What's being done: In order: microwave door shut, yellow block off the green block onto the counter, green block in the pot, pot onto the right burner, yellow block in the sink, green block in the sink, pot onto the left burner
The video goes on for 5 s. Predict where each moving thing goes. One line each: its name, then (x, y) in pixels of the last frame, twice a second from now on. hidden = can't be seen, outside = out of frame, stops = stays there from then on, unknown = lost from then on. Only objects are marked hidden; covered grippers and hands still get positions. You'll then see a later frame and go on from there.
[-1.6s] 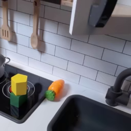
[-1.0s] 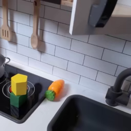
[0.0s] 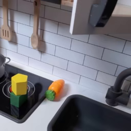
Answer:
gripper: outside outside outside outside outside (5, 13) outside outside outside (14, 84) (45, 97)

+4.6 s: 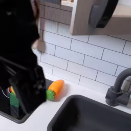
grey microwave door with black handle: (101, 17) (101, 17) (101, 17) (101, 17) (99, 14) (97, 11) (97, 9) (99, 8) (100, 7) (103, 6) (105, 5)
gripper: (21, 87) (50, 99) (75, 108) (89, 107) (88, 83) (86, 67) (83, 53) (83, 40) (82, 34) (87, 30) (83, 35)

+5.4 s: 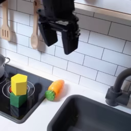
gripper: (64, 40) (48, 50) (39, 58) (37, 58) (35, 62) (22, 60) (8, 56) (1, 53) outside outside outside

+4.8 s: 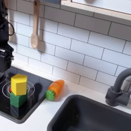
yellow pentagonal block: (19, 85) (19, 85) (19, 85) (26, 89) (45, 102) (49, 105) (51, 107) stops
gripper: outside outside outside (5, 77) (19, 81) (18, 79) (17, 81) (19, 88) (20, 88) (19, 90) (19, 93)

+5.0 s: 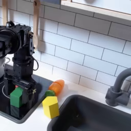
green rectangular block: (19, 97) (18, 97) (16, 97) (14, 96) (15, 95) (7, 81) (0, 75) hidden hidden hidden hidden
gripper: (19, 93) (19, 95) (19, 96) (17, 97) (18, 94) (13, 80) (0, 69) outside outside outside outside

